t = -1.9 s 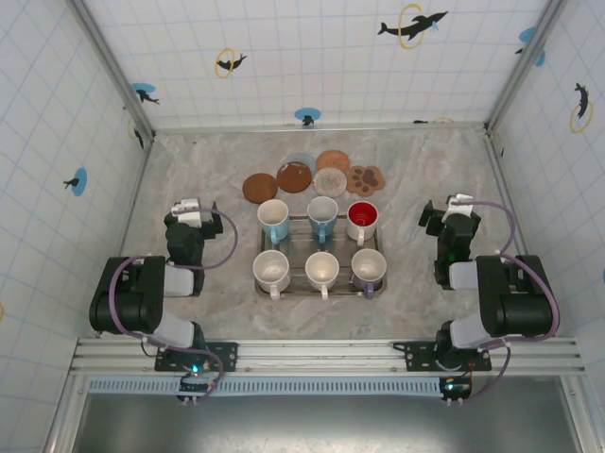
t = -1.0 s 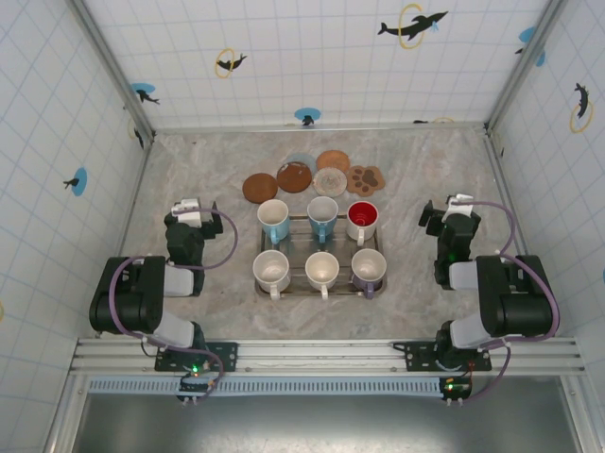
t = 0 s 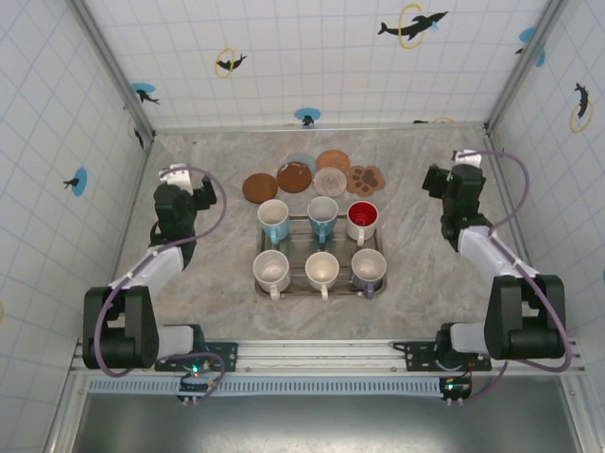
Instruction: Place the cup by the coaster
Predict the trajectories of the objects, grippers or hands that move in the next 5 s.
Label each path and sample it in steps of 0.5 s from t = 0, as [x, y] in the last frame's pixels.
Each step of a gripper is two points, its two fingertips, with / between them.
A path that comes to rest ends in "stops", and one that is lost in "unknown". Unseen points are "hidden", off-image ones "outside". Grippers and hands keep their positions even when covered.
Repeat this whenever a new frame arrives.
paw-print cork coaster: [365, 180] [365, 180] [365, 180] [365, 180] [365, 180] [366, 180] [370, 180] [379, 179] [386, 180] stops
robot's left gripper: [177, 179]/[208, 175] [225, 163]/[254, 167] [238, 165]/[265, 171] [237, 166]/[264, 172] [239, 167]/[265, 173] [240, 168]/[267, 174] [242, 167]/[268, 173] [243, 166]/[270, 172] [247, 167]/[273, 174] [250, 167]/[276, 175] [252, 170]/[278, 177]
robot's right gripper: [434, 166]/[466, 173] [376, 150]/[403, 150] [350, 156]/[373, 155] [350, 162]/[370, 161] [349, 168]/[369, 167] [351, 168]/[370, 168] [357, 166]/[375, 167] [370, 164]/[387, 166] [381, 166]/[399, 169] [381, 166]/[405, 163] [379, 185]/[402, 179]

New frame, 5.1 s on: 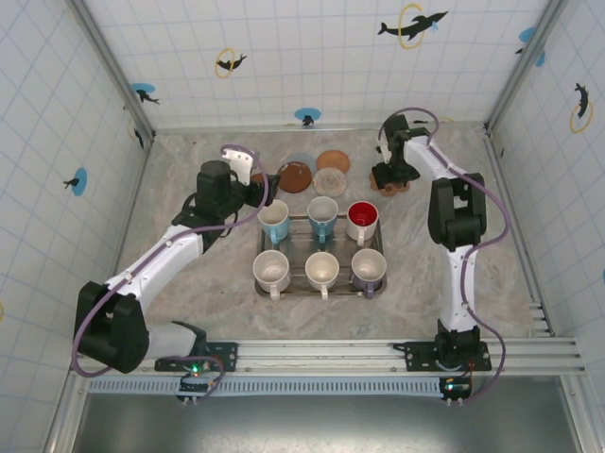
robot's right gripper: [379, 186]/[402, 179] [379, 192]/[401, 185] [379, 190]/[400, 184] [380, 185]/[401, 184] [381, 184]/[401, 187] [383, 179]/[401, 187] [376, 163]/[397, 172] [379, 151]/[406, 148] [380, 178]/[406, 169] [381, 185]/[405, 177] [381, 183]/[404, 179]

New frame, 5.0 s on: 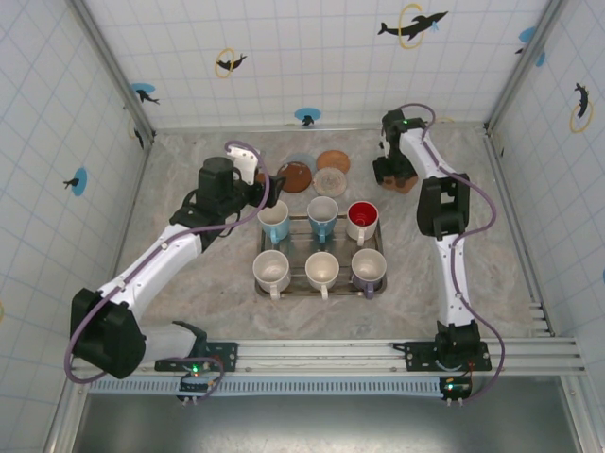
round brown wooden coaster: [260, 188] [260, 188] [260, 188] [260, 188] [260, 188] [260, 188] [260, 188] [259, 188] [249, 185] [235, 182] [235, 182]
robot's left gripper: [260, 171]/[284, 179] [260, 173]/[284, 182] [253, 171]/[278, 179] [255, 140]/[283, 145] [261, 172]/[286, 180] [260, 181]/[284, 189] [259, 187]/[282, 195] [253, 189]/[276, 196] [243, 185]/[265, 190] [232, 180]/[253, 184] [227, 157]/[252, 159]
robot's right gripper: [381, 183]/[404, 179] [382, 175]/[404, 179] [382, 170]/[405, 178] [360, 137]/[380, 143] [340, 151]/[361, 157] [335, 158]/[353, 166] [338, 154]/[354, 163] [337, 154]/[354, 163] [333, 155]/[350, 163] [325, 158]/[342, 166] [321, 156]/[339, 163]

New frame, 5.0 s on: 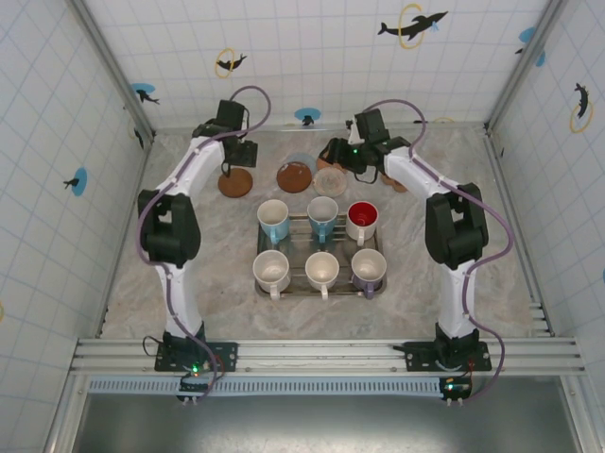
scuffed dark brown coaster: [294, 177] [294, 177] [294, 177] [294, 177] [294, 177] [293, 178] [286, 181] [281, 182] [280, 182] [280, 182] [274, 181]
robot's left gripper: [228, 156]/[252, 159] [227, 197]/[251, 198] [223, 203]/[245, 202] [218, 202]/[241, 201] [214, 201]/[237, 199] [211, 193]/[234, 190] [211, 193]/[233, 190] [213, 195]/[235, 191] stops
robot's right gripper: [321, 156]/[339, 163] [313, 150]/[332, 156] [306, 148]/[325, 153] [300, 154]/[319, 158] [298, 164]/[315, 170] [296, 162]/[310, 169] [288, 164]/[301, 171] [279, 162]/[291, 169] [290, 168]/[303, 173] [286, 173]/[298, 178] [280, 174]/[292, 179]

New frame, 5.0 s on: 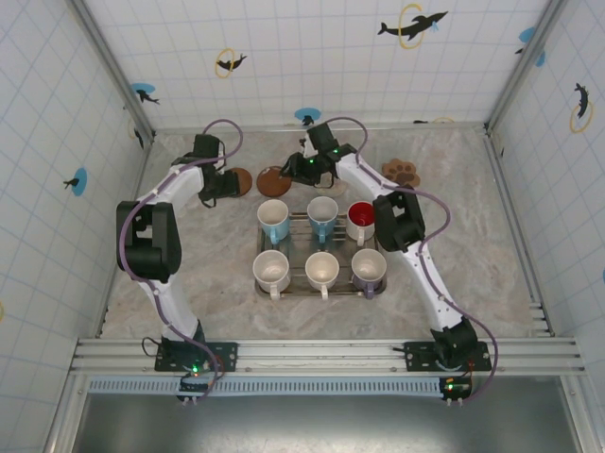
robot's left gripper: [217, 193]/[238, 190] [220, 195]/[239, 192] [224, 204]/[242, 201] [223, 200]/[241, 197] [217, 199]/[235, 195] [213, 199]/[231, 194] [215, 193]/[232, 188] [221, 184]/[239, 179] stops
robot's right gripper: [280, 173]/[292, 179] [270, 171]/[280, 177] [274, 175]/[285, 181] [273, 177]/[285, 183] [264, 180]/[275, 186] [263, 179]/[274, 186] [261, 177]/[271, 184] [271, 174]/[282, 180] [280, 178]/[292, 183] [274, 176]/[285, 182] [275, 179]/[286, 184]

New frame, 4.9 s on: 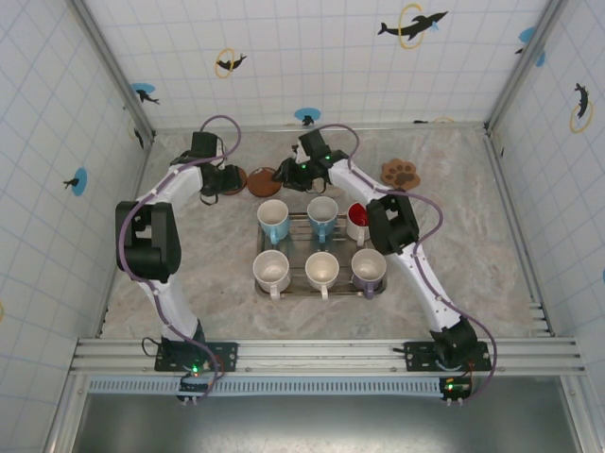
robot's left gripper: [223, 187]/[241, 183] [223, 187]/[241, 183] [222, 187]/[241, 183] [222, 187]/[241, 183] [227, 179]/[245, 175] [260, 157]/[277, 156] [281, 159]/[298, 159] stops
robot's right gripper: [273, 179]/[284, 185] [277, 179]/[288, 184] [264, 180]/[274, 186] [264, 178]/[273, 184] [271, 154]/[281, 160] [321, 144]/[333, 148] [346, 173]/[356, 176] [344, 178]/[353, 180] [342, 180]/[351, 183] [341, 180]/[346, 182] [342, 182]/[343, 182]

